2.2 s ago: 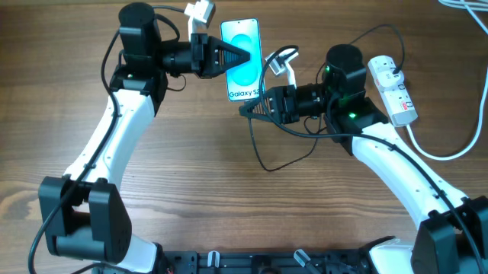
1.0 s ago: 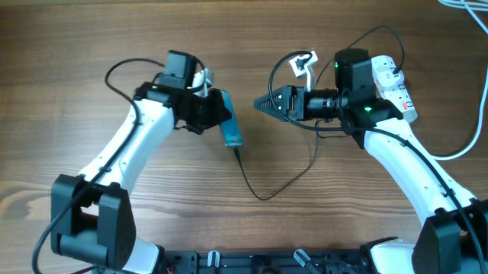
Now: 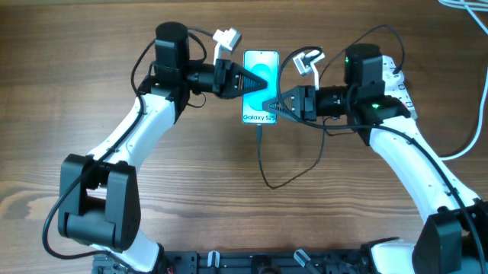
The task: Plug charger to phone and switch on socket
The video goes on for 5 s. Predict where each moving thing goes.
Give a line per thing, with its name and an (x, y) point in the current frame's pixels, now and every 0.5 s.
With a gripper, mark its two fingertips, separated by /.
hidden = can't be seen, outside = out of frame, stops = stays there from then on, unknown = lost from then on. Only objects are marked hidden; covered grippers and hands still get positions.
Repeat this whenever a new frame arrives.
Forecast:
phone with turquoise screen: (260, 87) (263, 90) (267, 94) (270, 97) (262, 102) (254, 106) (252, 108) stops
black charging cable: (325, 122) (328, 123) (331, 123) (335, 124) (333, 122) (331, 119) stops
robot's left gripper: (266, 85)/(266, 85) (266, 82)/(266, 82) (241, 71)/(242, 61) (187, 104)/(190, 102) (138, 105)/(171, 88) stops
robot's right gripper: (264, 106)/(267, 105) (259, 104)/(260, 104) (260, 101)/(260, 101) (268, 112)/(268, 113) (252, 125)/(253, 126) (252, 121)/(252, 121) (253, 118)/(258, 119) (248, 115)/(261, 118) (272, 105)/(296, 111) (394, 80)/(430, 95) (414, 82)/(445, 103)

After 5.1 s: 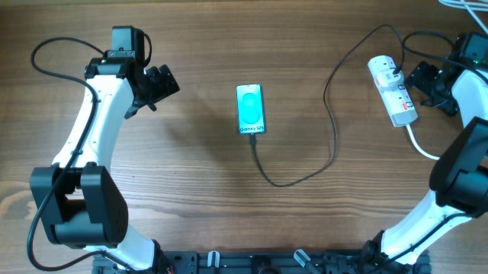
robot's left gripper: (137, 105)/(170, 88) (138, 105)/(170, 88) (137, 105)/(170, 88) (137, 105)/(170, 88) (137, 105)/(170, 88) (137, 105)/(170, 88) (137, 105)/(170, 88) (137, 105)/(170, 88) (118, 90)/(155, 69) (102, 101)/(141, 78) (154, 136)/(180, 121)
robot's right gripper: (413, 82)/(443, 103) (408, 82)/(438, 100) (404, 86)/(433, 105) (400, 87)/(429, 106) (401, 91)/(430, 109) (390, 92)/(422, 105) (395, 81)/(427, 93) (398, 75)/(430, 88) stops

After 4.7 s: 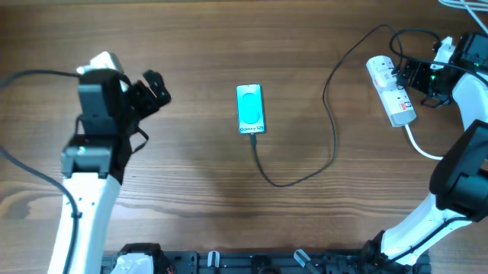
robot's left gripper: (125, 97)/(160, 78) (158, 155)/(181, 139) (159, 161)/(181, 145) (143, 158)/(171, 146) (134, 144)/(174, 145) stops
robot's right gripper: (398, 75)/(430, 87) (398, 75)/(431, 88) (398, 75)/(431, 88) (398, 75)/(431, 88) (398, 75)/(431, 88) (398, 75)/(431, 88) (398, 75)/(431, 88) (398, 75)/(431, 87) (450, 26)/outside (376, 127)/(411, 138) (381, 114)/(419, 122)

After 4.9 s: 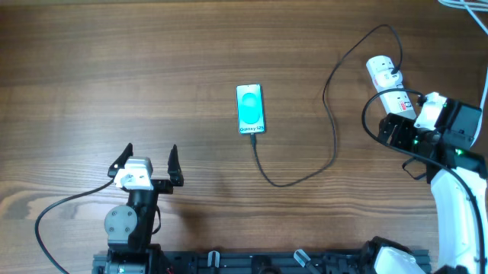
robot's right gripper: (382, 122)/(418, 132) (341, 122)/(378, 114) (336, 142)/(371, 133) (334, 151)/(369, 142) (334, 155)/(368, 147) (335, 156)/(370, 147) (338, 152)/(376, 142) (343, 146)/(383, 137) stops

